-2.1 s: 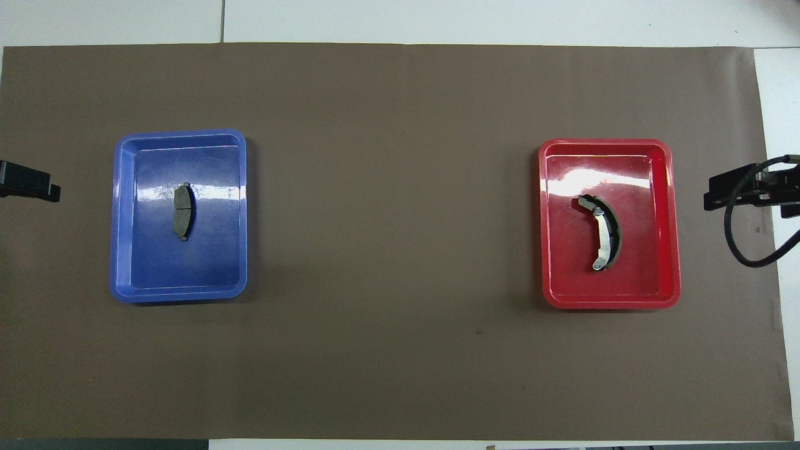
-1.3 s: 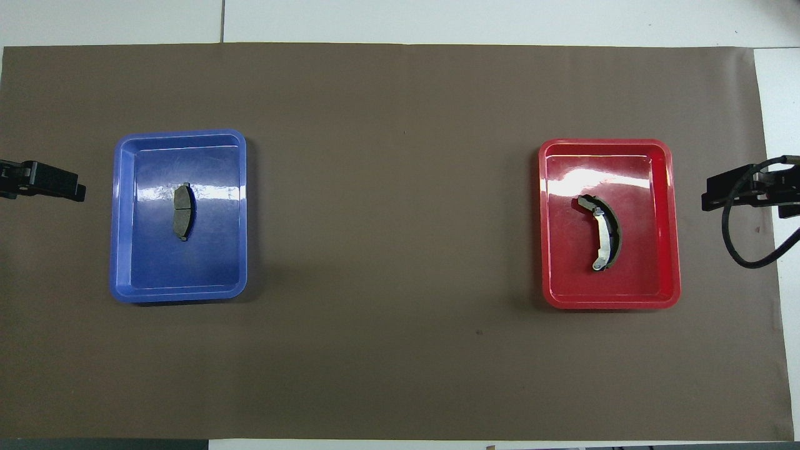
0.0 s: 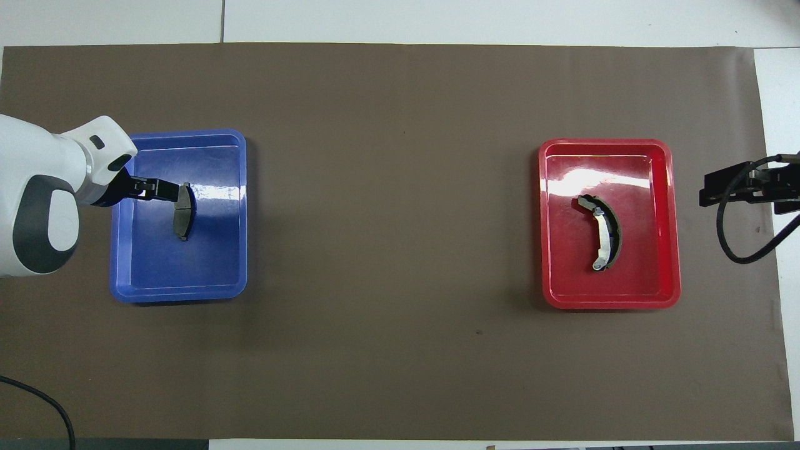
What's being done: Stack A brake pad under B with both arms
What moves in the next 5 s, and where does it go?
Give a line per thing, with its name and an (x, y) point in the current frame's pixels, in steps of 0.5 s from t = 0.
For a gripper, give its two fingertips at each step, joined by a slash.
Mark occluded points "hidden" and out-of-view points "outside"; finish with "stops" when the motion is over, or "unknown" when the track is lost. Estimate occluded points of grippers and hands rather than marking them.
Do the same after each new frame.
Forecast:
small dark flat brake pad: (184, 211) (184, 211) (184, 211) (189, 201) (245, 206) (322, 222) hidden (392, 230) stops
curved silver and black brake shoe: (601, 231) (601, 231) (601, 231) (601, 231) (601, 231) (600, 232) (598, 224) (594, 208) (504, 212) (420, 217) (400, 224)
robot's left gripper: (169, 193)/(122, 190) (186, 214)/(145, 215) (203, 216)/(167, 217) (188, 213)/(170, 213) (259, 208)/(240, 208) (371, 235)/(353, 233) (402, 235)/(380, 232) (369, 213)/(323, 210) (253, 215)/(202, 210) (143, 201)/(85, 204) (78, 204)/(11, 207)
robot's right gripper: (778, 205)/(707, 198) (693, 207)/(638, 207) (632, 209)/(587, 215) (627, 218)/(585, 224) (622, 222)/(585, 227) (614, 226)/(590, 229) (613, 226)/(594, 228) (612, 201)/(591, 204) (517, 206)/(495, 207) (434, 212)/(414, 213) (417, 219)/(397, 219)

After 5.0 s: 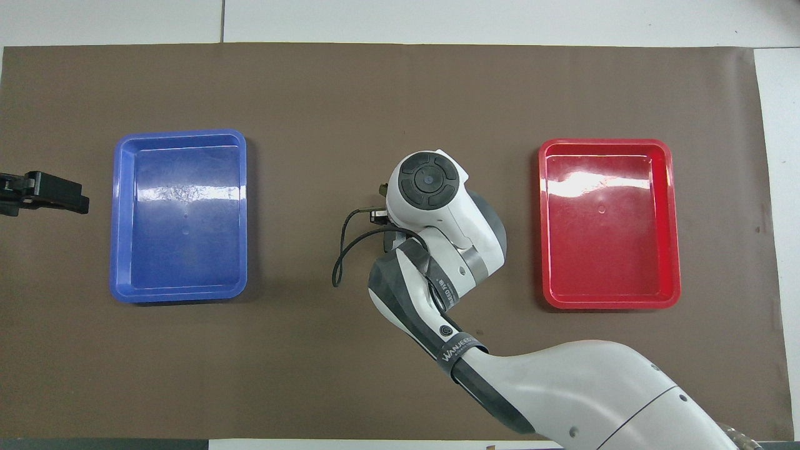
robot's left gripper: (78, 204)/(11, 207) (72, 219)/(5, 218) stops
robot's right gripper: (417, 219)/(397, 219) (415, 221)/(396, 222) (415, 222)/(396, 223) (416, 223)/(392, 225) (455, 203)/(407, 201) (598, 167)/(541, 157) (714, 184)/(650, 169) (798, 204)/(723, 191) (792, 205)/(719, 192) (782, 204)/(708, 193) (777, 202)/(703, 192)

